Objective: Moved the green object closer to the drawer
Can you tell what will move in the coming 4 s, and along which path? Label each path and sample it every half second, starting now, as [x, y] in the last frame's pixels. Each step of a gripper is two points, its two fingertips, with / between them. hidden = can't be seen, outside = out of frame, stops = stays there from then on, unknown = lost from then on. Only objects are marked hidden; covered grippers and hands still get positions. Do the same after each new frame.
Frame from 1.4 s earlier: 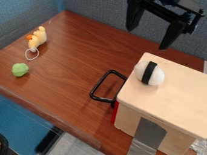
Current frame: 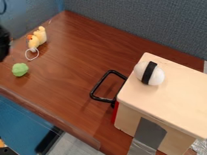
green toy vegetable: [20, 70] [20, 70] [20, 70] [19, 71] [18, 74] [33, 73] [60, 68] [83, 66] [86, 72]
black robot gripper: outside outside [11, 59]/[31, 67] [14, 65]/[31, 72] [13, 71]/[27, 76] [30, 70]/[42, 76] [57, 66]/[69, 72] [79, 63]/[91, 69] [81, 66]/[96, 75]

